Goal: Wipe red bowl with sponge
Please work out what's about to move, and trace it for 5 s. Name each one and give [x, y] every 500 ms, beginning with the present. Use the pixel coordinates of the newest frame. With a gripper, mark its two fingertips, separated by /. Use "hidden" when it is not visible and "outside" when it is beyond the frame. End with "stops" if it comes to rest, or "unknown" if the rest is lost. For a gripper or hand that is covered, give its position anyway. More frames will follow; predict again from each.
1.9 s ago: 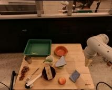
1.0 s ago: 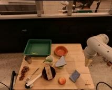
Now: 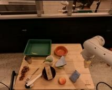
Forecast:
robot's right gripper: [86, 66]/[81, 54] [85, 67]/[79, 55] [84, 69]/[77, 57] [83, 72]/[74, 60] [82, 74]/[72, 62] [80, 77]/[69, 65] [79, 78]/[69, 67] [79, 80]/[69, 69] [80, 80]/[70, 69] [80, 81]/[71, 70] [81, 82]/[71, 71]

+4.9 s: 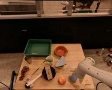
blue sponge: [75, 76] [75, 76] [75, 76] [75, 76] [76, 77] [76, 77] [77, 77] [76, 76] [75, 73] [73, 71] [72, 68]
robot's right gripper: [81, 81]/[71, 71] [81, 82]/[71, 72] [81, 83]/[71, 72] [80, 81]/[71, 71] [80, 82]/[71, 72] [77, 79]/[73, 75] [77, 76]/[76, 76] [77, 74]/[76, 74] [76, 72]/[76, 71] [75, 69]/[74, 69] [74, 67]/[73, 66]

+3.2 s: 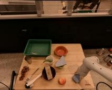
blue sponge: [77, 78] [76, 75] [74, 72] [73, 70] [71, 67] [70, 65] [68, 62] [67, 59] [65, 57] [64, 54] [62, 52]
robot's right gripper: [77, 76]/[77, 76] [77, 74]/[76, 73] [76, 71]/[75, 70] [74, 68]/[74, 67] [73, 65]/[72, 64] [71, 62]/[70, 61] [68, 59]/[68, 59] [66, 56]/[66, 55] [65, 54]/[64, 53] [64, 52]/[63, 52] [63, 51]/[62, 50]

